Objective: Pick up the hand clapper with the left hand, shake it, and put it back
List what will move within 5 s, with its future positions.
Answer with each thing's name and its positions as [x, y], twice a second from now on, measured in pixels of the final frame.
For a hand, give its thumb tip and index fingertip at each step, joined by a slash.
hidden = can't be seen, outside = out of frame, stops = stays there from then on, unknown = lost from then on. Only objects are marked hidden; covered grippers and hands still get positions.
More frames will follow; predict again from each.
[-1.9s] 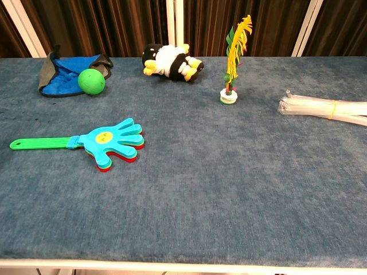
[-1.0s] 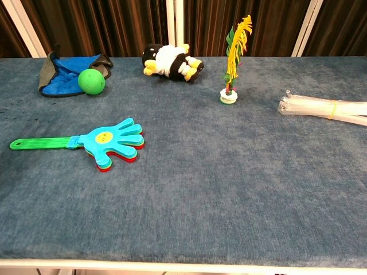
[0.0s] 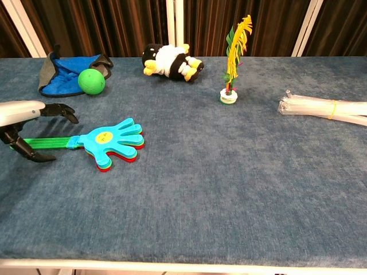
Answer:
blue hand clapper with green handle: [89, 143] [89, 143] [89, 143] [90, 140] [90, 132] [90, 127] [88, 120] [84, 114] [68, 92] [63, 85] [41, 57]
left robot hand: [56, 158]/[77, 123] [66, 153]/[82, 130] [75, 150]/[85, 134] [79, 144]/[86, 131] [80, 136]/[84, 124] [80, 130]/[83, 118] [80, 131]/[88, 112] [80, 128]/[82, 107] [75, 110]/[61, 92] [60, 97]/[54, 84] [28, 70]/[24, 54]

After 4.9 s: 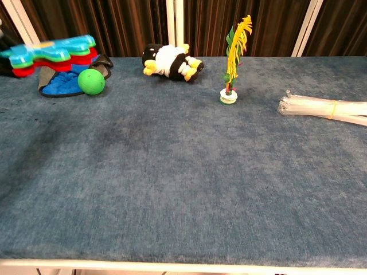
blue hand clapper with green handle: [41, 57] hidden hidden [20, 15] hidden hidden hidden [21, 43] [2, 37] [1, 82] hidden
left robot hand: [28, 70]/[24, 54] outside outside [16, 46]/[11, 26] outside outside outside [22, 49]/[31, 36] [30, 17]/[21, 11] outside outside

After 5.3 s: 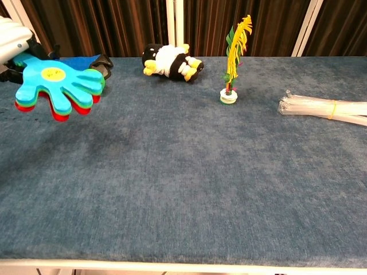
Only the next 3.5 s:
blue hand clapper with green handle: [49, 81] [3, 6] hidden [16, 29] [54, 73] [72, 65] [106, 101] [118, 141]
left robot hand: [32, 78]/[47, 64] [21, 22]/[10, 17] outside [15, 41]/[16, 32] [44, 77]/[47, 65] [71, 78]/[58, 68] [97, 116]/[97, 91] [100, 146]/[125, 84]

